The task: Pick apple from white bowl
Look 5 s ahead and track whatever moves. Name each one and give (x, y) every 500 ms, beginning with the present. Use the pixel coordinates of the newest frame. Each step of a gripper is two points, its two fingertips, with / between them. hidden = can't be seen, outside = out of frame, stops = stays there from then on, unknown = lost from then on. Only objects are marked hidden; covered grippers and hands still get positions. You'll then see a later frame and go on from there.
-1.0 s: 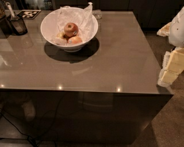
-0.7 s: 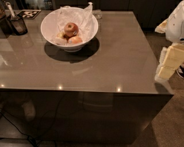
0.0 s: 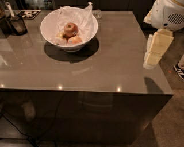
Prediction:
robot gripper: (148, 68)/(148, 60) (130, 56)/(130, 48) (116, 46)/(116, 38) (106, 40)/(106, 33) (92, 34)/(93, 27) (82, 28)/(83, 21) (80, 25)/(81, 19) (73, 25)/(74, 19) (65, 28)/(66, 22) (65, 30)/(65, 24) (64, 32)/(65, 25)

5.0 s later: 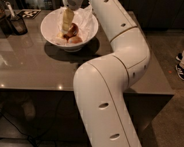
red apple with sticker: (71, 30) (71, 30) (71, 30) (71, 30) (71, 30) (72, 30) (71, 30) (70, 26) (69, 21) (67, 14) (66, 6)
robot gripper: (64, 32)/(65, 25) (66, 36)/(67, 28) (67, 38)/(68, 31) (67, 39)/(68, 31) (67, 36)/(68, 31) (67, 36)/(69, 31) (67, 36)/(68, 30) (66, 31)/(67, 26) (64, 26)/(66, 21) (63, 20)/(64, 15) (61, 13)/(63, 7)

